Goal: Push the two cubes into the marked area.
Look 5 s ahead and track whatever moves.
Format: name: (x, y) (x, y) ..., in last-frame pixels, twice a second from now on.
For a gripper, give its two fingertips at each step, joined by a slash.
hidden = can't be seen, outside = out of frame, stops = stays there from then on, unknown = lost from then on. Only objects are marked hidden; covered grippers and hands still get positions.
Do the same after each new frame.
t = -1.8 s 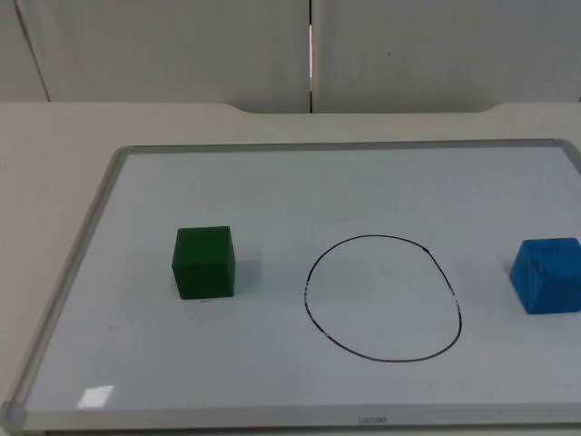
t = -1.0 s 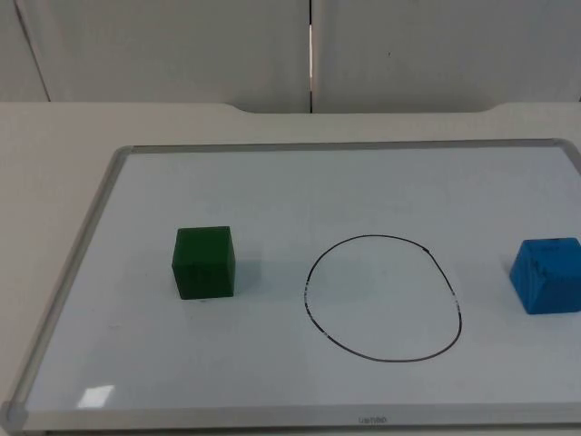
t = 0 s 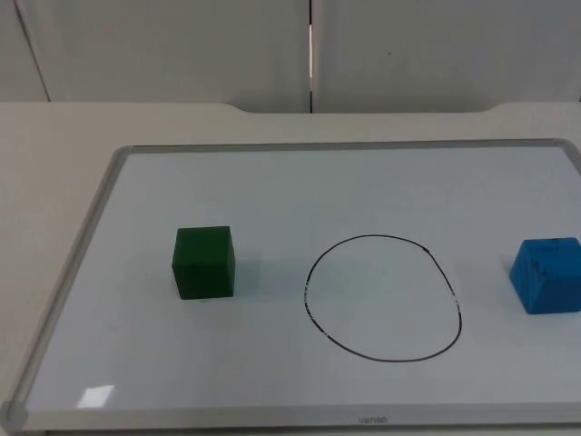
green cube: (204, 263) (204, 263) (204, 263) (204, 263) (204, 263) (204, 263) (204, 263) (212, 263) (230, 264) (242, 267) (266, 272)
robot's left gripper: outside (20, 225)/(20, 225) (88, 263)/(88, 263) (116, 269)/(116, 269) (138, 282)/(138, 282) (152, 255)/(152, 255) (161, 266)/(161, 266) (168, 275)/(168, 275) (204, 263)/(204, 263) (216, 268)/(216, 268) (243, 278)/(243, 278)

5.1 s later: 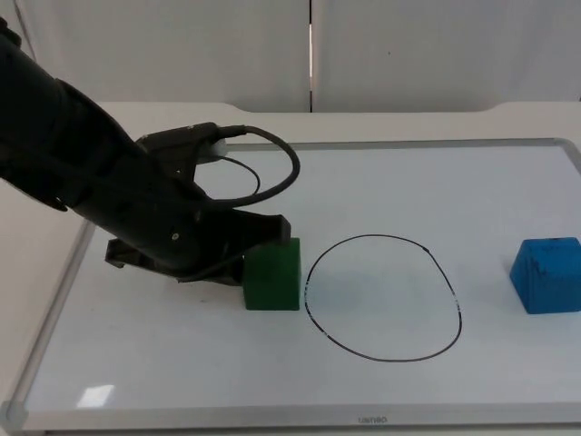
green cube: (271, 273) (280, 275) (292, 277) (304, 280) (317, 282) (332, 283) (351, 286) (356, 288) stops
robot's left gripper: (244, 278)/(244, 278) (252, 280)/(252, 280) (261, 287)/(261, 287) (266, 290)/(266, 290) (290, 283)/(290, 283) (304, 295)/(304, 295) (323, 293)/(323, 293) (330, 210)/(330, 210) (290, 9)/(290, 9) outside outside

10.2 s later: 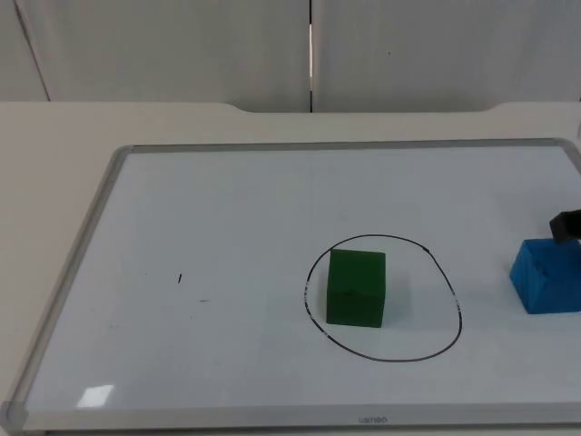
blue cube: (551, 276) (551, 276) (544, 277) (534, 279) (524, 279) (503, 280) (490, 282) (489, 282) (482, 283) (467, 283) (466, 284)
robot's right gripper: outside outside outside outside outside (554, 267)/(554, 267) (550, 271)/(550, 271) (545, 270)/(545, 270) (540, 267)/(541, 267) (523, 262)/(523, 262) (526, 273)/(526, 273)

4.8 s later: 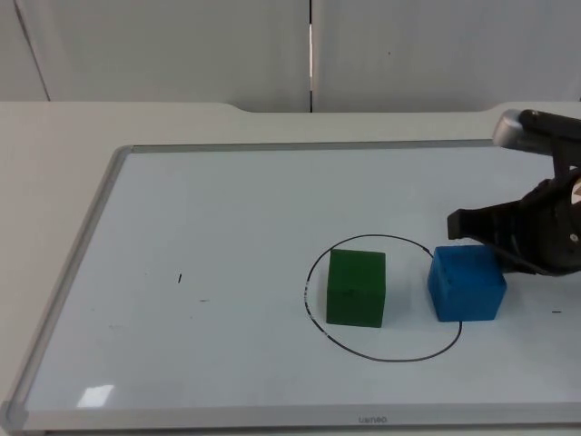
blue cube: (467, 283) (464, 284) (446, 287) (429, 289) (418, 291) stops
robot's right gripper: (523, 262)/(523, 262) (522, 280)/(523, 280) (502, 284)/(503, 284) (495, 285)/(495, 285) (477, 282)/(477, 282) (547, 283)/(547, 283) outside outside stops

